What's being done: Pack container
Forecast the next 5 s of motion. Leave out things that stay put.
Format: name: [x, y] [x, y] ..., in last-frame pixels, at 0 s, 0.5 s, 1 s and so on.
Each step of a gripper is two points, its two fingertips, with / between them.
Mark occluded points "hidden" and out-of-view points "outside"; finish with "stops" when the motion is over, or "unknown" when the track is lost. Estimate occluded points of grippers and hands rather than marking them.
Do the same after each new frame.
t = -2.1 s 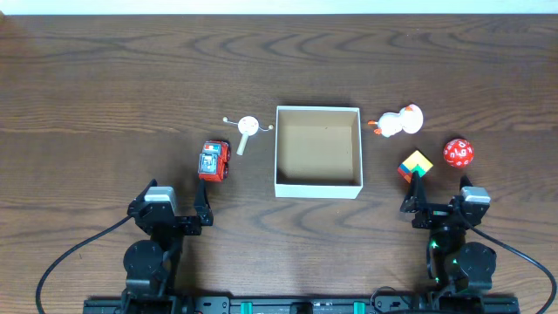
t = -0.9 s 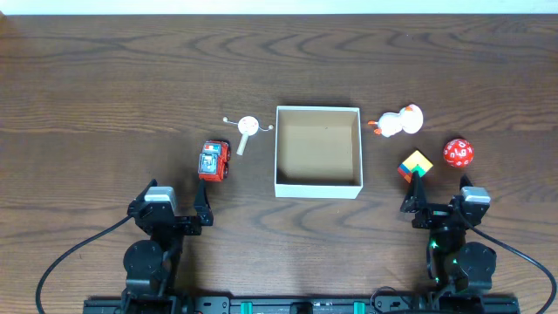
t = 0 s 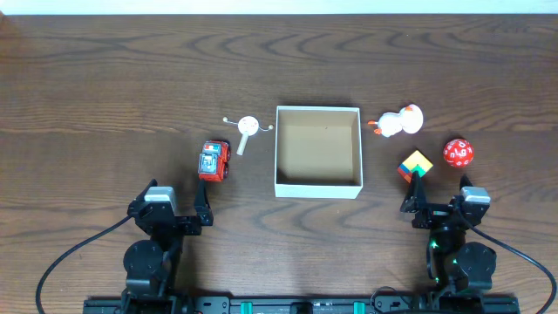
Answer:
multicolored puzzle cube: [415, 167] [415, 167] [415, 167] [415, 167] [415, 167] [416, 167] [417, 169] [414, 162] [405, 143] [356, 126] [329, 134]
robot's right gripper: [416, 172]/[461, 177] [416, 172]/[458, 178] [418, 176]/[457, 187] [437, 129]/[490, 138] [411, 142]/[456, 141] [393, 154]/[431, 147] [393, 164]/[421, 158] [399, 166]/[418, 161] [388, 139]/[407, 133] [330, 119]/[347, 105] [294, 131]/[309, 114]

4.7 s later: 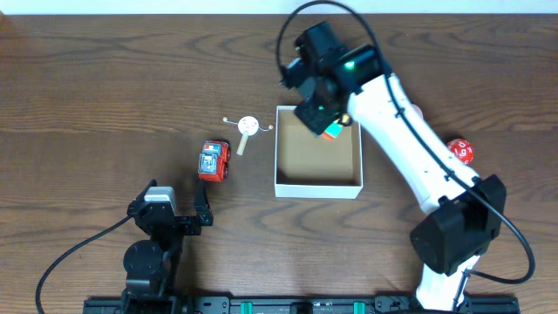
multicolored puzzle cube: [331, 125] [327, 140] [326, 154] [332, 158] [339, 162] [343, 171] stops
robot's right gripper: [304, 124]/[320, 108] [296, 133]/[310, 116] [305, 157]/[317, 141] [315, 161]/[327, 145] [321, 166]/[332, 150] [326, 178]/[336, 161] [321, 181]/[338, 152] [316, 122]/[347, 100] [399, 91]/[445, 88] [402, 125]/[440, 109] [390, 135]/[416, 109]

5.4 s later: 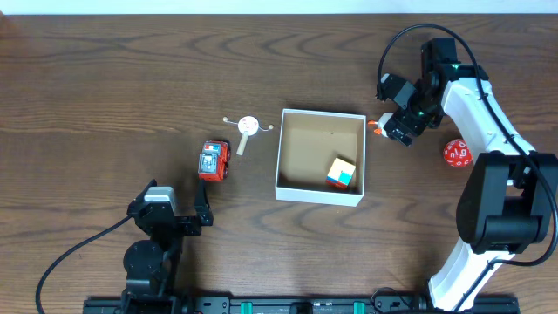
white toy duck with pink hat: [398, 121] [398, 121] [398, 120] [401, 114] [406, 92] [369, 92] [343, 125] [344, 134] [345, 135] [347, 139] [349, 143]
robot's right gripper: [390, 135]/[412, 106] [392, 131]/[409, 98] [390, 138]/[403, 105] [396, 120]/[400, 113] [417, 80]/[417, 80] [353, 93]/[353, 93] [345, 123]/[345, 123] [342, 131]/[346, 131] [344, 132]/[346, 133] [346, 140]/[351, 141] [340, 142]/[360, 145]

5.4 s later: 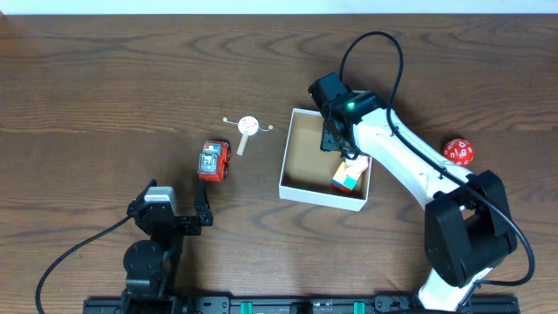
white toy duck with pink hat: [350, 147] [349, 146] [349, 146] [349, 146] [347, 147] [345, 149] [344, 150] [343, 150] [338, 147] [346, 139] [345, 156]
robot's right gripper: [336, 140]/[363, 144] [332, 139]/[364, 143] [333, 139]/[364, 140] [331, 143]/[366, 144] [335, 152]/[357, 153] [333, 157]/[353, 158] [334, 150]/[347, 150] [345, 147]/[347, 146] [345, 132]/[346, 131] [343, 126]/[365, 117] [343, 127]/[368, 117]

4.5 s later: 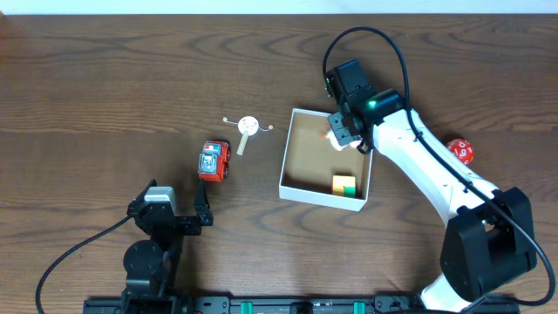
white toy duck with pink hat: [346, 139] [345, 156] stops
red many-sided die: [458, 153] [458, 153] [458, 153] [458, 153] hidden hidden [458, 153] hidden [419, 133] [340, 102] [320, 119]
robot's right gripper: [343, 126]/[365, 117] [343, 127]/[368, 117] [414, 123]/[453, 129] [450, 132]/[492, 150] [439, 140]/[479, 155] [437, 146]/[477, 160] [442, 142]/[482, 157] [459, 150]/[460, 150] [417, 96]/[423, 96] [331, 107]/[338, 103] [310, 132]/[316, 128]

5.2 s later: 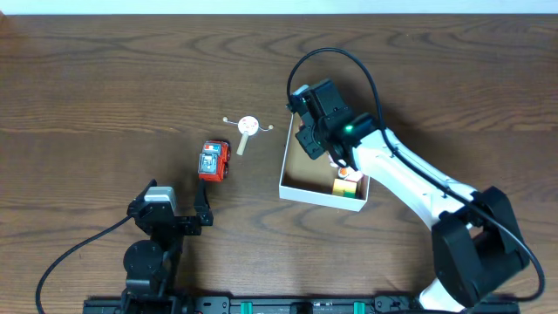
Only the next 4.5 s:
robot's left gripper: [156, 181]/[201, 181] [156, 181]/[201, 181] [156, 181]/[201, 181] [156, 181]/[201, 181] [156, 181]/[201, 181] [156, 181]/[201, 181] [154, 181]/[200, 181] [153, 178]/[202, 181] [153, 142]/[202, 145] [172, 139]/[215, 141]
robot's right gripper: [306, 131]/[312, 127] [298, 132]/[311, 120] [293, 137]/[316, 117] [293, 139]/[319, 116] [350, 104]/[397, 93] [418, 109]/[469, 116] stops

